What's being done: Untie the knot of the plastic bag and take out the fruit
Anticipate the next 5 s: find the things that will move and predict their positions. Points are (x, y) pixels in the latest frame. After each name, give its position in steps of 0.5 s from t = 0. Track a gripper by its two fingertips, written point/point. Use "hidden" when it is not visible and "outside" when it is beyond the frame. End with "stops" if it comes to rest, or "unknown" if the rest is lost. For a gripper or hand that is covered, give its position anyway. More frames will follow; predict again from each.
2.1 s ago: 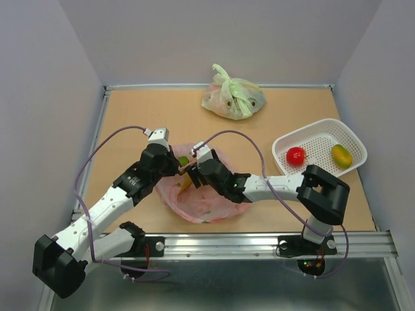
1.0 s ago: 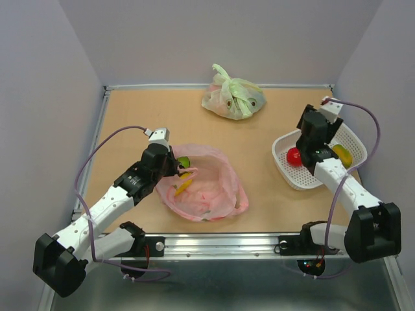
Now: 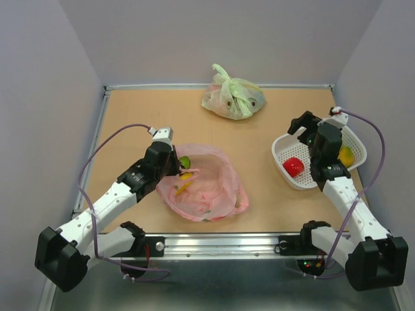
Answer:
pink plastic bag: (202, 183) (230, 192) (222, 188) (216, 187) (211, 181) (210, 177) (206, 173) (207, 169) (205, 169) stops
long yellow fruit: (184, 183) (220, 185) (222, 183) (217, 180) (208, 176) (203, 171) (206, 159) (227, 136) hidden hidden (317, 146)
small striped watermelon: (182, 164) (233, 174) (237, 174) (230, 167) hidden hidden hidden (200, 165) (197, 165) stops
robot's left gripper: (179, 162)/(179, 162) (224, 152)/(224, 152) (200, 159)/(200, 159) (197, 149)/(197, 149) (189, 142)/(189, 142) (187, 144)/(187, 144) (177, 140)/(177, 140) (174, 139)/(174, 139) stops
robot's right gripper: (293, 119)/(312, 128) (269, 129)/(288, 130) (242, 153)/(259, 146) (209, 189)/(222, 173) (213, 182)/(222, 173) (210, 178)/(217, 171) (210, 170)/(217, 162) (227, 151)/(237, 145) (276, 129)/(286, 131) (305, 133)/(322, 148) (282, 131)/(302, 138)

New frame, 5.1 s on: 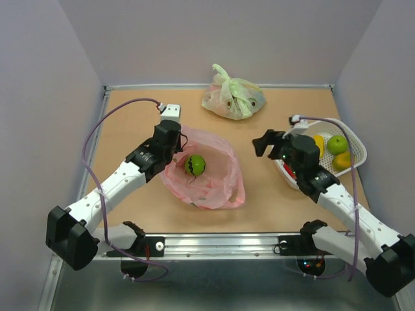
pink plastic bag: (204, 169) (204, 169) (205, 167) (205, 166) (204, 165) (201, 166) (200, 165) (204, 161) (219, 150) (219, 159) (215, 164)
small striped watermelon: (195, 165) (195, 165) (195, 165) hidden (201, 157) (231, 139) (299, 130) (303, 152) (300, 153) hidden (300, 152)
robot's left gripper: (174, 138)/(174, 138) (177, 140)/(177, 140) (179, 140)/(179, 140) (179, 141)/(179, 141) (175, 139)/(175, 139) (172, 138)/(172, 138) (172, 138)/(172, 138) (174, 136)/(174, 136) (215, 124)/(215, 124) (206, 138)/(206, 138) (205, 126)/(205, 126)
robot's right gripper: (252, 140)/(271, 139) (195, 175)/(211, 161) (189, 169)/(206, 157) (185, 165)/(200, 156) (192, 162)/(206, 150) (217, 138)/(237, 129) (305, 125)/(323, 134) (309, 131)/(329, 144) (291, 125)/(312, 132) (242, 153)/(259, 144) (218, 176)/(232, 162)

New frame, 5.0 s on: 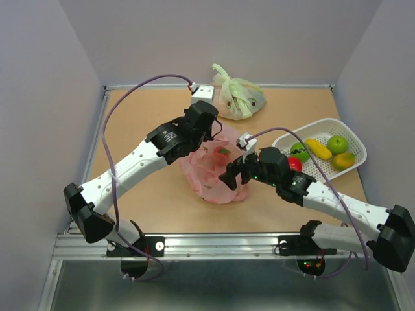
pink plastic bag: (215, 164) (211, 166) (208, 167) (205, 166) (203, 164) (198, 158) (183, 152) (173, 151) (162, 151) (142, 158) (130, 161)
pink peach: (221, 155) (207, 164) (200, 167) (199, 166) hidden (211, 155) (235, 139) hidden hidden (313, 173) (312, 173)
robot's left gripper: (205, 126)/(205, 126) (203, 133)/(203, 133) (198, 140)/(198, 140) (201, 140)/(201, 140) (195, 140)/(195, 140) (174, 129)/(174, 129) (149, 129)/(149, 129) (135, 127)/(135, 127) (128, 129)/(128, 129) (108, 140)/(115, 135) (74, 163)/(96, 146)
robot's right gripper: (218, 176)/(232, 162) (213, 175)/(227, 161) (199, 174)/(214, 161) (189, 169)/(204, 157) (196, 169)/(205, 163) (203, 156)/(213, 148) (253, 132)/(269, 131) (318, 134)/(332, 143) (316, 133)/(336, 148) (335, 129)/(356, 143) (341, 148)/(365, 157)

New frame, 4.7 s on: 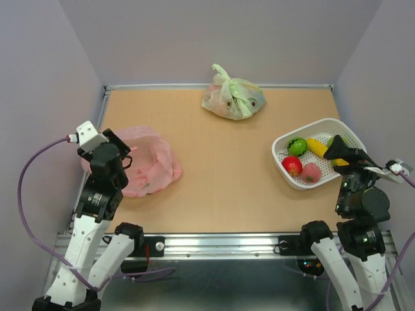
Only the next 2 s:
robot's left gripper: (100, 146)/(115, 136) (56, 177)/(75, 160) (44, 190)/(62, 172) (58, 183)/(76, 166) (68, 177)/(86, 161)
robot's right gripper: (336, 133)/(358, 146) (339, 151)/(364, 158) (327, 154)/(353, 159) (323, 155)/(348, 159) (321, 155)/(346, 159)

